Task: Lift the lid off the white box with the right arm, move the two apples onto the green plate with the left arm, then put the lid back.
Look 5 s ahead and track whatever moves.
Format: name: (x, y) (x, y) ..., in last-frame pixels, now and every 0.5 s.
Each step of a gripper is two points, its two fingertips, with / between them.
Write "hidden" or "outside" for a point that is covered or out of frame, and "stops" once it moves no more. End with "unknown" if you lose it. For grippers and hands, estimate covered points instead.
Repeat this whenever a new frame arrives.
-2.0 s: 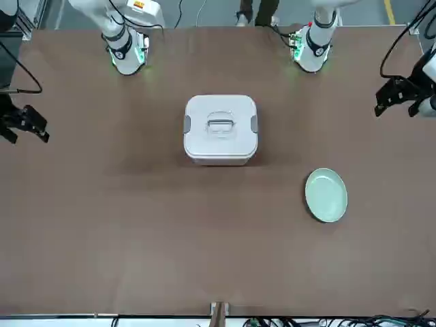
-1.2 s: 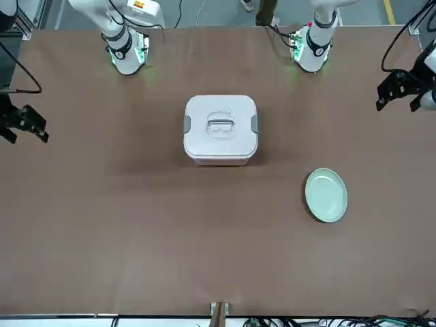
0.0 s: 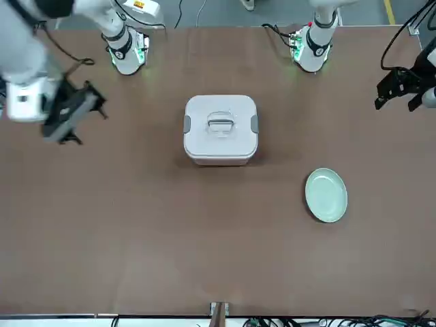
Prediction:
white lid with handle: (221, 126) (221, 126) (221, 126) (221, 126) (221, 126) (221, 126) (221, 126) (221, 126) (213, 128) (186, 142) (153, 159)
left gripper: (107, 118)/(82, 144) (204, 129)/(189, 149) (217, 123)/(200, 142) (229, 117)/(212, 135) (232, 117)/(215, 135) (231, 119)/(216, 135) (228, 120)/(216, 132) (226, 122)/(217, 129) (217, 119)/(208, 125) (189, 132)/(182, 138) (157, 150)/(152, 155)
right gripper: (377, 109)/(410, 111) (380, 108)/(414, 110) (383, 106)/(418, 108) (386, 104)/(422, 106) (386, 94)/(422, 97) (385, 86)/(421, 89) (383, 82)/(419, 86) (381, 78)/(418, 82) (381, 77)/(416, 82) (350, 76)/(384, 81) (312, 75)/(344, 79)

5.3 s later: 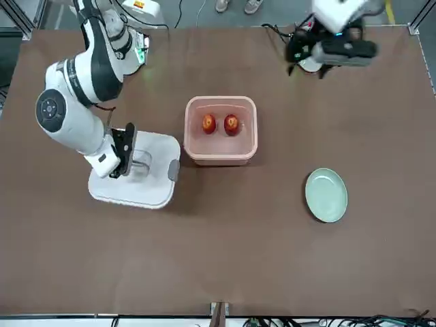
white lid with handle: (134, 169) (131, 159) (130, 155) (127, 155) stops
red-yellow apple: (209, 124) (209, 124) (209, 124) (209, 124) (209, 124) (209, 125) (209, 126) (211, 122) (243, 133) (297, 160) (337, 183)
left gripper: (138, 160)/(134, 166) (135, 153)/(133, 158) (133, 149)/(132, 155) (130, 150)/(129, 155) stops
right gripper: (289, 75)/(320, 78) (242, 95)/(268, 99) (213, 113)/(237, 115) (202, 126)/(223, 126) (198, 129)/(219, 128) (199, 128)/(218, 126) (201, 128)/(217, 127) (203, 124)/(219, 122) (235, 135)/(251, 134) (290, 160)/(305, 162) (331, 180)/(344, 186)

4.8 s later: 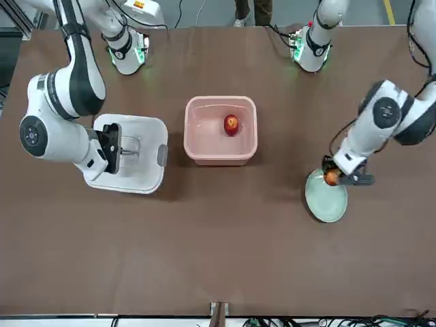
red-yellow apple: (332, 177) (341, 190) (334, 201) stops
right gripper: (325, 174)/(339, 181) (335, 187)/(348, 194) (328, 198)/(341, 205) (303, 176)/(319, 182) (278, 155)/(296, 159) (253, 134)/(274, 136) (239, 126)/(260, 127) (225, 118)/(246, 118) (222, 123)/(243, 122) (223, 129)/(243, 128) (223, 130)/(242, 129)

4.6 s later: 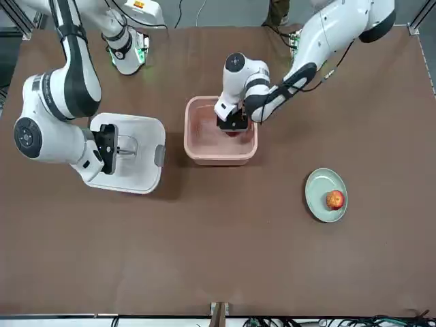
white lid with handle: (123, 153) (124, 153) (126, 153) (130, 152) (143, 147) (164, 137) (187, 127) (202, 121) (209, 120) (213, 121) (218, 122)
dark red apple: (232, 127) (232, 128) (231, 128) (235, 138) (260, 160) (290, 180) (304, 192) (309, 199) (315, 198) (321, 193) (324, 190)
left gripper: (125, 149)/(123, 155) (126, 149)/(124, 154) (127, 149)/(126, 154) (132, 147)/(130, 153) (148, 142)/(145, 148) (168, 133)/(163, 140) (188, 124)/(182, 132) (203, 119)/(195, 127) (210, 118)/(202, 126) (216, 119)/(207, 127) (221, 119)/(213, 127)
right gripper: (223, 130)/(243, 129) (223, 130)/(241, 129) (223, 130)/(240, 129) (227, 139)/(244, 137) (252, 162)/(268, 162) (282, 180)/(298, 184) (296, 190)/(311, 197) (301, 196)/(316, 203) (307, 196)/(322, 203) (314, 190)/(328, 198) (317, 187)/(331, 195)

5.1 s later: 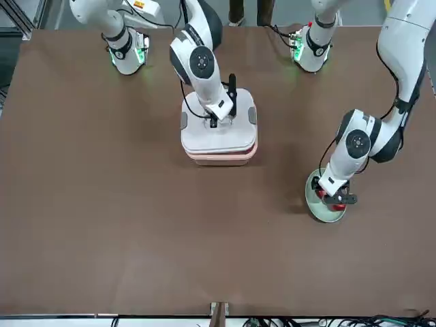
left gripper: (222, 119)/(214, 127) (224, 121)/(215, 130) (228, 121)/(216, 133) (230, 121)/(217, 134) (231, 120)/(217, 133) (231, 120)/(217, 133) (228, 122)/(214, 134) (216, 133)/(200, 145) (203, 144)/(186, 156) (169, 157)/(147, 174) (119, 174)/(92, 184)
right gripper: (316, 187)/(330, 195) (311, 187)/(328, 195) (317, 186)/(335, 195) (331, 182)/(354, 187) (349, 168)/(378, 172) (358, 149)/(390, 152) (358, 137)/(391, 138) (358, 138)/(390, 139) stops

